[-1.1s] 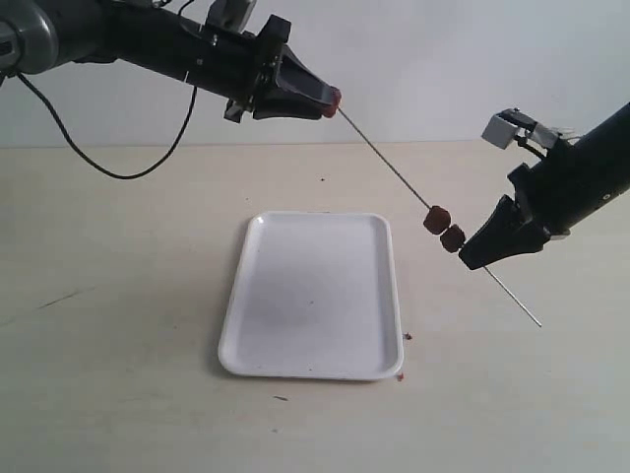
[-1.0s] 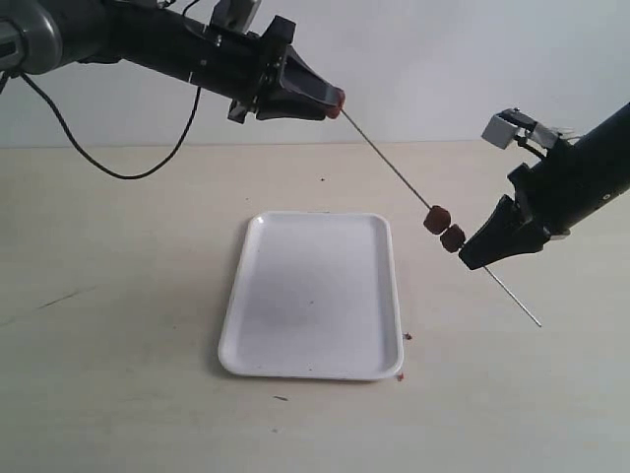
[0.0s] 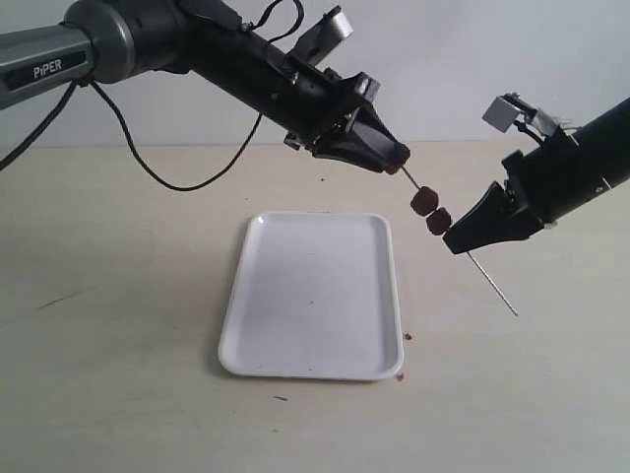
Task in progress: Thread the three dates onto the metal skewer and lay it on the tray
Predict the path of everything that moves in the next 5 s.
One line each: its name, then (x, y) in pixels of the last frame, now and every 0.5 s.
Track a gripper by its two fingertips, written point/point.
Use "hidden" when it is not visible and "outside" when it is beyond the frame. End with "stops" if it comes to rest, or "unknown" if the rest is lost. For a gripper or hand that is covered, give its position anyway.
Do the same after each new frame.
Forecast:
thin metal skewer: (429, 205) (429, 198) (423, 183) (362, 206) (311, 263) (332, 292) (344, 303) (361, 278) (362, 292) stops
dark red date: (397, 159) (398, 162) (399, 149) (349, 165) (310, 219) (333, 247) (341, 261) (352, 250) (359, 250) stops
dark red date: (424, 201) (423, 197) (420, 184) (359, 199) (312, 249) (332, 274) (343, 288) (361, 272) stops
dark red date: (439, 221) (438, 216) (431, 204) (364, 220) (312, 269) (332, 294) (345, 305) (367, 288) (360, 295) stops
robot's left gripper: (387, 166)/(403, 160) (377, 175)/(417, 163) (328, 143)/(361, 137) (282, 61)/(283, 61) (223, 82)/(223, 82) (185, 63)/(186, 63) (186, 67)/(187, 67) (118, 84)/(119, 85) outside outside outside
robot's right gripper: (444, 245)/(444, 245) (443, 242)/(443, 241) (438, 216)/(439, 216) (339, 251)/(340, 251) (301, 282)/(303, 282) (320, 322)/(322, 322) (309, 320)/(344, 328) (327, 296)/(368, 294) (355, 206)/(384, 197) (548, 78)/(548, 77) outside

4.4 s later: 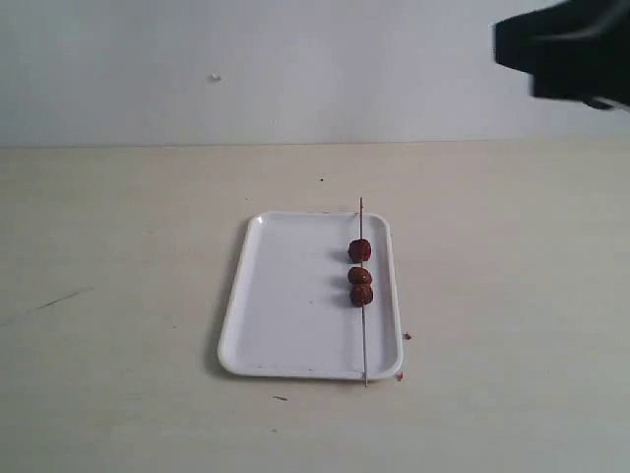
robot's right gripper: (498, 49)/(499, 48) outside outside outside outside stops

